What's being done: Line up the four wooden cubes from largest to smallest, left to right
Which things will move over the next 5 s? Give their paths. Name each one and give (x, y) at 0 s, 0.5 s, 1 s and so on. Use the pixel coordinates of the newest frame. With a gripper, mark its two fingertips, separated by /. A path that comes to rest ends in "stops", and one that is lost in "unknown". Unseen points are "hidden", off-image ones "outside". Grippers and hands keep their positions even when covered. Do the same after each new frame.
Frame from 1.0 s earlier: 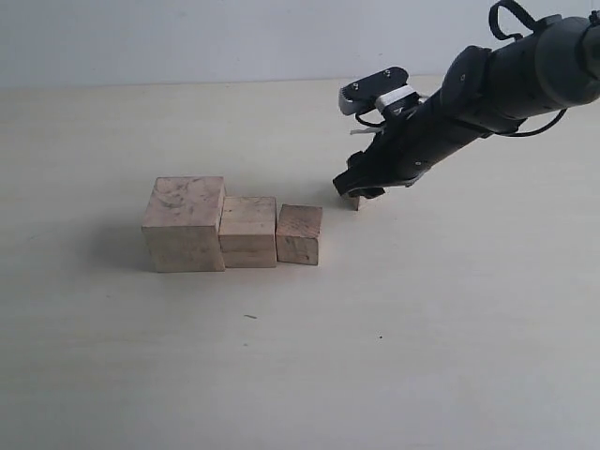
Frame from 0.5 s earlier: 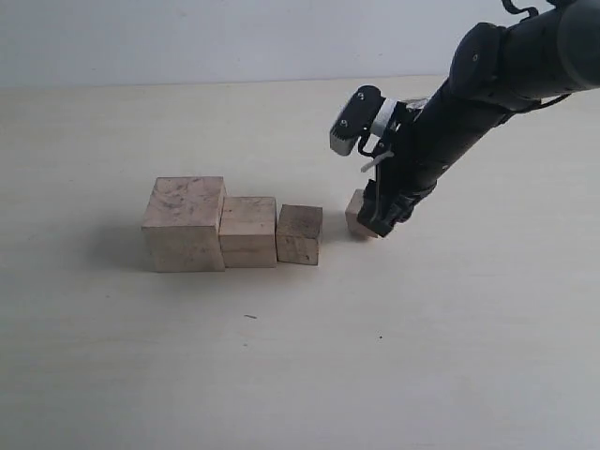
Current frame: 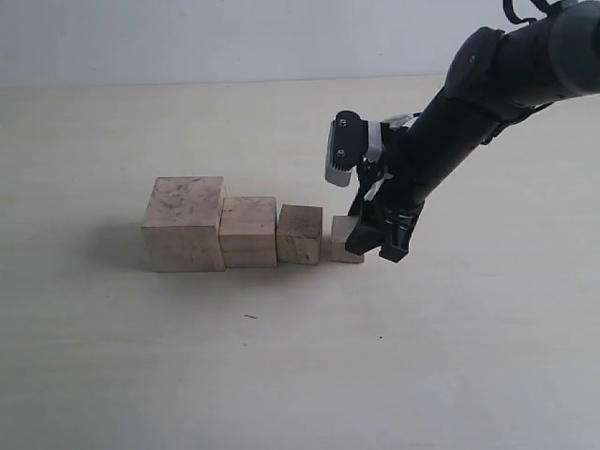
smallest wooden cube: (348, 239) (333, 240) (327, 237) stops
darker small wooden cube: (299, 234) (295, 235) (289, 234) stops
second largest wooden cube: (248, 232) (246, 233) (240, 232) stops
largest wooden cube: (186, 224) (184, 224) (178, 223) stops
robot's right gripper: (352, 252)/(354, 222) (338, 256)/(337, 225) (329, 253)/(328, 221) (327, 257)/(327, 220) (334, 247)/(343, 203) (366, 200)/(368, 198) (360, 241)/(360, 241) (353, 241)/(353, 241) (346, 239)/(346, 239) stops

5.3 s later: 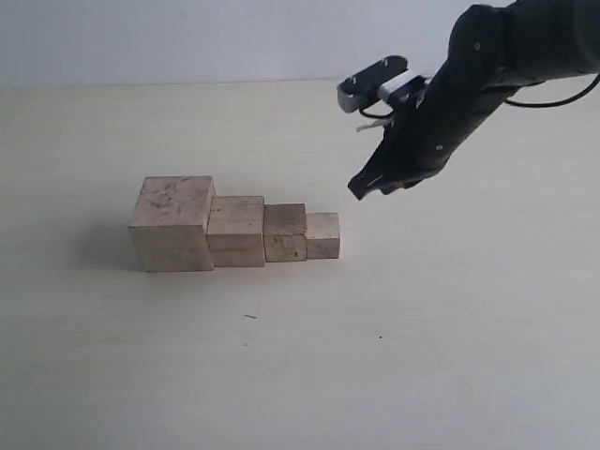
robot's right gripper: (382, 189)/(382, 189) (392, 82)/(392, 82) outside outside outside outside stops

